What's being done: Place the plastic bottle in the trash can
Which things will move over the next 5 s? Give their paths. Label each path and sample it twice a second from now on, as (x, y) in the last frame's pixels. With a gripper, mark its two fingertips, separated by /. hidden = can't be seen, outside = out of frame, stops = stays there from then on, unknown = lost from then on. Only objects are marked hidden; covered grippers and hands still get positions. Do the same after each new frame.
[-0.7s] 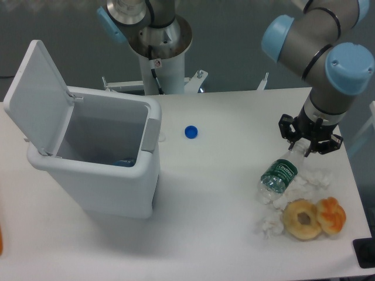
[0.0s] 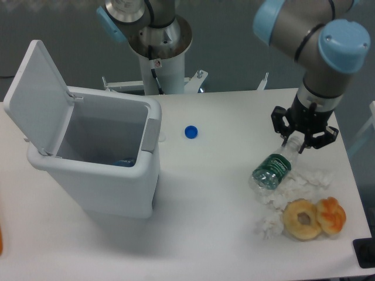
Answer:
clear plastic bottle with green label: (276, 166) (220, 140) (161, 118) (110, 121) (87, 135) (81, 143) (104, 146) (111, 152) stops
gripper: (294, 147)/(294, 147) (254, 129)/(254, 129) (190, 99)/(190, 99) (143, 107)/(143, 107) (123, 126)/(123, 126) (121, 133)/(115, 128) (129, 138)/(108, 123) (140, 136)/(108, 115) (232, 125)/(191, 112) (283, 141)/(248, 127) (312, 161)/(280, 146)

